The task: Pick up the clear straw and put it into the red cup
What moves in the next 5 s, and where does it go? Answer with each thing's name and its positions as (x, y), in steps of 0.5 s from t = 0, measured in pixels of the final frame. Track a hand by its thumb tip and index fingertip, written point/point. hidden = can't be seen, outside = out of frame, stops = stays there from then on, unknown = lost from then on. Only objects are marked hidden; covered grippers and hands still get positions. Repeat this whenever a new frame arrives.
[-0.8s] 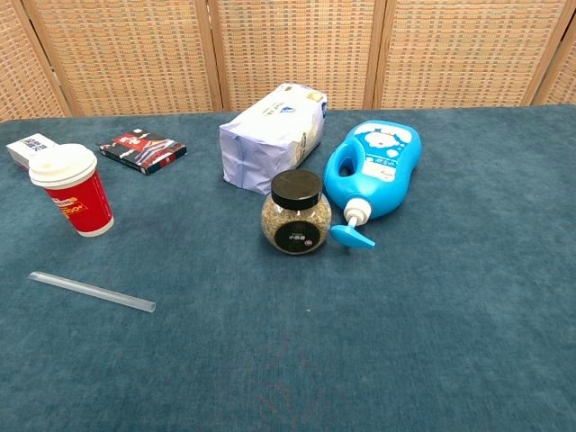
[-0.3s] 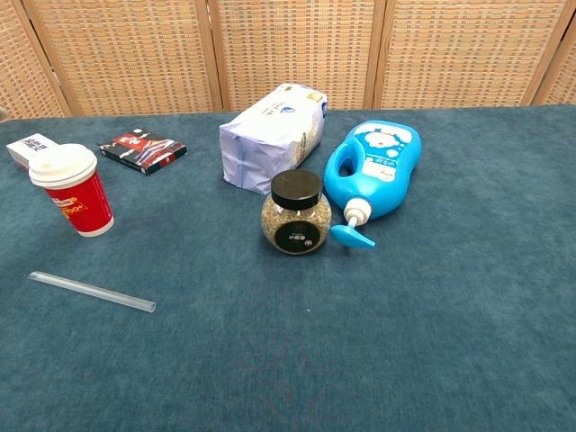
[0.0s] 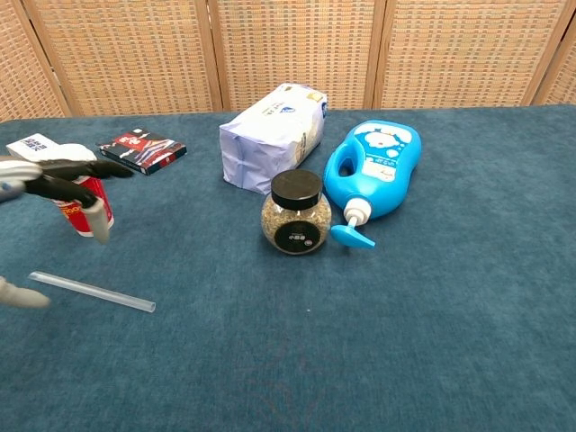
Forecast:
clear straw: (92, 292) (92, 292) (92, 292) (92, 292) (97, 288) (102, 285) (102, 285) (102, 278) (110, 257) (103, 153) (27, 80)
five-fingered robot hand: (47, 301)/(104, 240) (95, 298)/(118, 267) (114, 300)/(126, 286) (132, 306)/(142, 296) (139, 309)/(148, 299) (145, 311)/(153, 301) (145, 311)/(152, 301) (145, 305)/(151, 294) (153, 277)/(158, 267) (118, 129)/(123, 119) outside

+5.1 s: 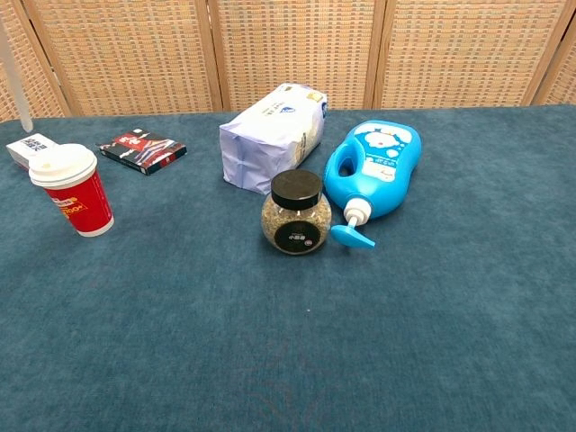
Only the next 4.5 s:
clear straw: (9, 68) (10, 89) (18, 90) (20, 88) (21, 101) (25, 106) (36, 127) (46, 149) (49, 169) (49, 169)
five-fingered robot hand: outside (0, 43)/(0, 34) (0, 36)/(0, 27) (0, 39)/(0, 30) (0, 49)/(0, 41) (4, 58)/(4, 49) (15, 80)/(17, 70) (19, 94)/(21, 78) (0, 81)/(4, 36) outside

